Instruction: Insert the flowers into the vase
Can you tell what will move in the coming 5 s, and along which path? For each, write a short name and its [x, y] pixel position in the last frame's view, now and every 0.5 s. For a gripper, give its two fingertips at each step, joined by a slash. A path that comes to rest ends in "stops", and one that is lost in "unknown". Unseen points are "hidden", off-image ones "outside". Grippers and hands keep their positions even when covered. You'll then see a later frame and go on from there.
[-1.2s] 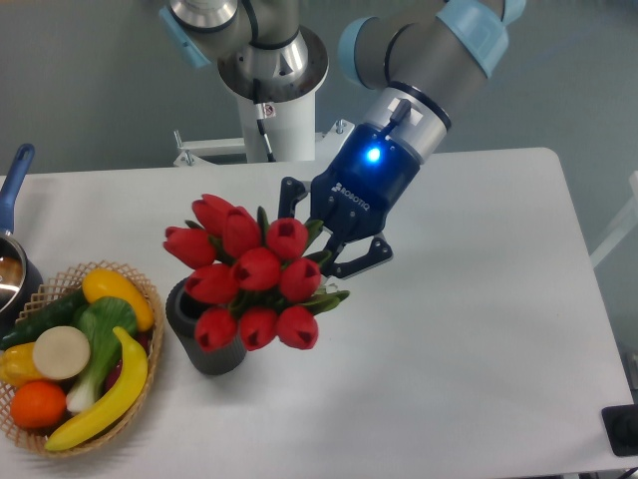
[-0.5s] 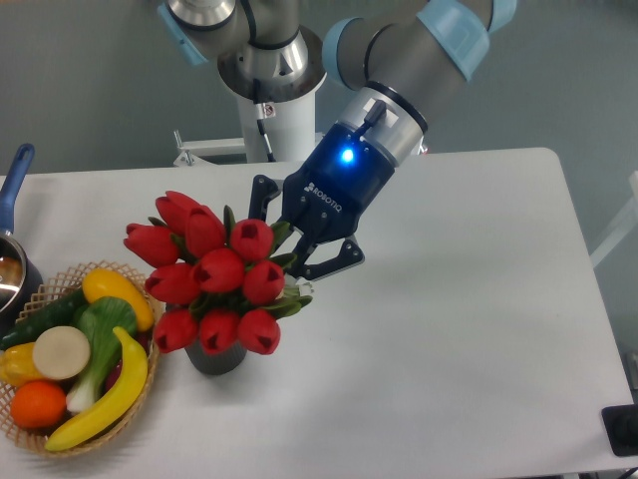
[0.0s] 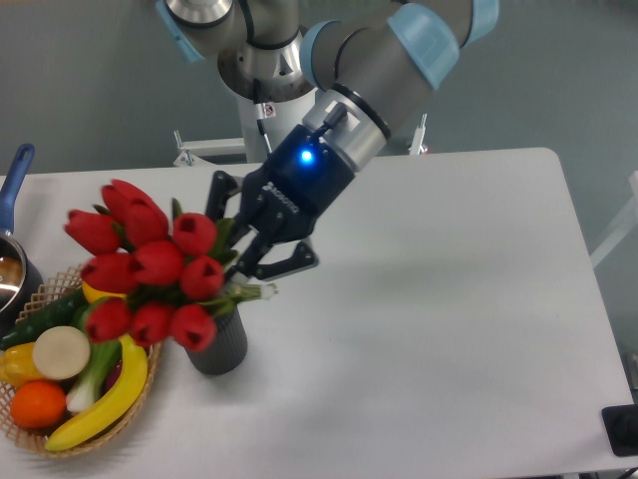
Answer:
red tulip bouquet: [159, 265] [105, 230] [109, 211] [141, 225] [168, 224] [163, 211] [162, 207] [168, 217] [174, 228] [175, 234] [173, 239]
gripper: [211, 298]/[193, 280] [150, 274]/[136, 253] [145, 272]/[134, 250] [165, 286]/[154, 265] [184, 283]/[172, 263] [168, 261]/[161, 247] [172, 263]/[164, 248] [181, 278]/[173, 263] [185, 285]/[177, 270] stops

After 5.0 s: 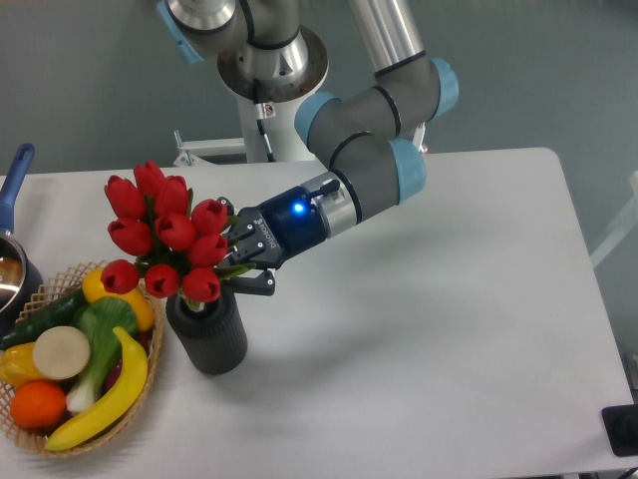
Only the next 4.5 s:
red tulip bouquet: [173, 239] [185, 251] [193, 262] [193, 269] [193, 277] [198, 284] [192, 279] [178, 272] [177, 264] [173, 268]
gripper: [181, 286]/[173, 272] [195, 295]/[187, 281] [202, 304]/[194, 290] [206, 305]/[197, 292] [206, 309]/[195, 290] [214, 317]/[194, 283] [228, 322]/[196, 270] [231, 319]/[199, 269] [260, 289]/[226, 247] [358, 226]/[310, 202]

